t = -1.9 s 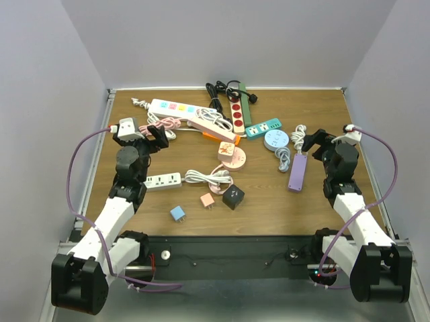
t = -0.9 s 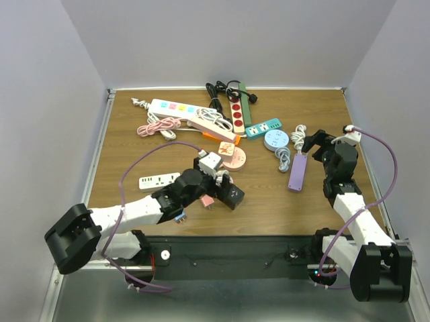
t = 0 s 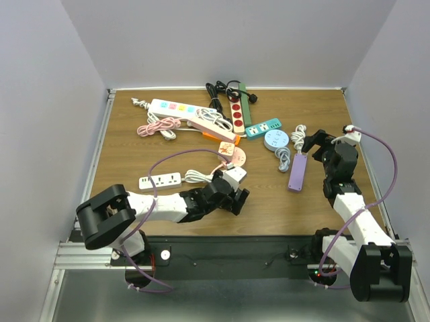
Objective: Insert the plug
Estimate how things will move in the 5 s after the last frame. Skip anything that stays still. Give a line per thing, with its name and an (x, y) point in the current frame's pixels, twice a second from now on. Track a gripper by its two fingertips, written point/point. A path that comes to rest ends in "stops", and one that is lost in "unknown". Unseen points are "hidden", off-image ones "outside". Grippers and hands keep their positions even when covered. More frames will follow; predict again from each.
black cube adapter: (234, 198) (235, 201) (243, 167) (245, 153) (245, 149) (245, 147) (245, 146) (245, 147) (245, 149) stops
robot's left gripper: (227, 187)/(245, 201) (232, 194)/(244, 204) (239, 163)/(251, 166) (247, 153)/(251, 146) (246, 151)/(245, 140) (246, 150)/(244, 138) (246, 149)/(244, 137) (244, 154)/(242, 141) (245, 154)/(242, 140) (247, 156)/(244, 142) (246, 159)/(243, 140)
robot's right gripper: (308, 136)/(328, 144) (306, 136)/(326, 144) (288, 130)/(306, 128) (250, 143)/(263, 128) (246, 147)/(259, 129) (244, 153)/(256, 135) (236, 160)/(247, 141) (235, 155)/(247, 138) (234, 152)/(243, 139) (233, 157)/(244, 142) (235, 154)/(244, 143)

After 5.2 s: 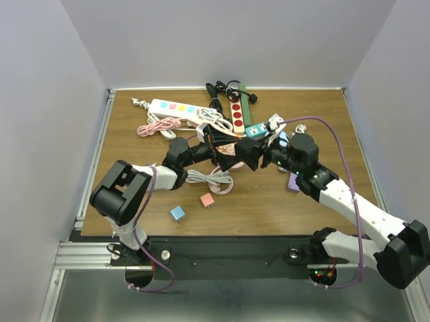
black cube adapter: (247, 150) (250, 137) (252, 143) (247, 147) (247, 152) stops
robot's left gripper: (242, 157)/(239, 138) (227, 134)/(232, 126) (210, 133)/(225, 131) (210, 144)/(226, 145) (215, 152)/(230, 153) (216, 153)/(231, 155) (217, 153)/(231, 155) (217, 153)/(231, 155) stops
robot's right gripper: (238, 153)/(248, 143) (239, 135)/(253, 131) (241, 145)/(254, 146) (237, 148)/(250, 150) (238, 153)/(251, 155) stops

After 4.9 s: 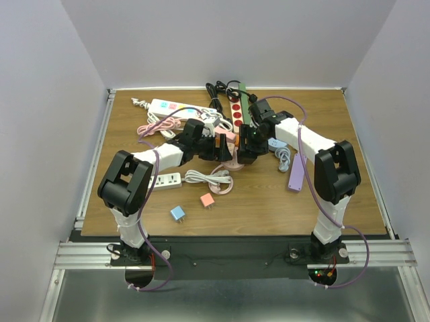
robot's left gripper: (218, 156)/(232, 158) (217, 156)/(232, 158) (217, 156)/(232, 159) (217, 157)/(232, 159) (217, 157)/(232, 159) (217, 157)/(232, 160) (217, 157)/(232, 160) (217, 157)/(232, 160) (217, 157)/(232, 160) (215, 155)/(230, 157) (211, 150)/(225, 150)

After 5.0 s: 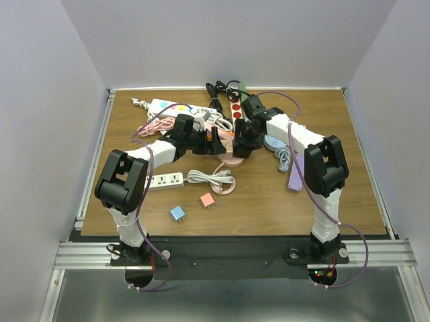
robot's left gripper: (211, 150)/(225, 150) (210, 142)/(223, 142) (210, 148)/(223, 147) stops

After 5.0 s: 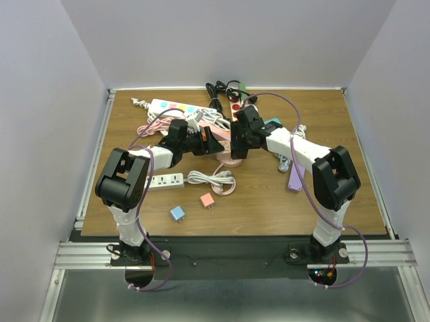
small blue plug: (178, 214) (178, 214) (178, 214) (178, 214) (178, 214) (178, 214) (178, 214) (180, 214) (190, 212) (198, 211) hidden
robot's left gripper: (213, 150)/(224, 149) (206, 145)/(222, 144) (180, 144)/(199, 141) (176, 181)/(195, 173) (170, 208)/(188, 196) (170, 214)/(188, 200) (171, 212)/(189, 198) (172, 213)/(192, 201) (184, 211)/(196, 205) (193, 207)/(205, 204) (201, 185)/(213, 186)
robot's right gripper: (232, 149)/(245, 148) (233, 146)/(247, 146) (238, 143)/(259, 142) (253, 124)/(273, 127) (251, 127)/(269, 129) (249, 125)/(266, 128) (248, 126)/(264, 128) (249, 127)/(265, 129) (249, 127)/(265, 129) (249, 128)/(264, 131) (243, 140)/(254, 142)

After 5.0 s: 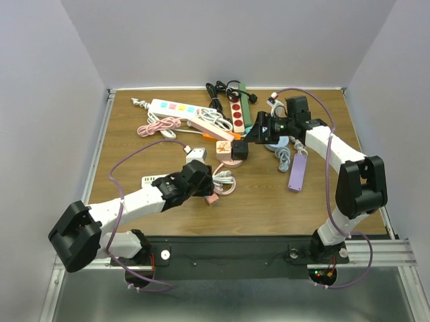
small blue plug: hidden hidden hidden hidden (220, 162) (220, 150) (220, 141) (221, 138) (222, 140) (224, 140) (212, 125)
short white power strip: (163, 182) (163, 182) (163, 182) (163, 182) (163, 182) hidden (163, 182) (163, 182) (164, 177) (176, 154) (183, 149)
robot's left gripper: (201, 185)/(213, 186) (219, 175)/(229, 180) (220, 173)/(230, 179) (219, 175)/(229, 181) (212, 169)/(226, 177) (185, 167)/(205, 165) (169, 190)/(185, 175) (156, 193)/(169, 175) (147, 181)/(160, 164) (168, 156)/(184, 144) (173, 143)/(190, 133)
robot's right gripper: (243, 140)/(254, 142) (230, 160)/(236, 158) (223, 174)/(228, 173) (220, 180)/(223, 179) (218, 176)/(220, 175) (221, 140)/(223, 140) (220, 138)/(222, 137) (221, 135)/(223, 135) (222, 138)/(224, 137) (223, 137)/(226, 137) (210, 122)/(214, 121)

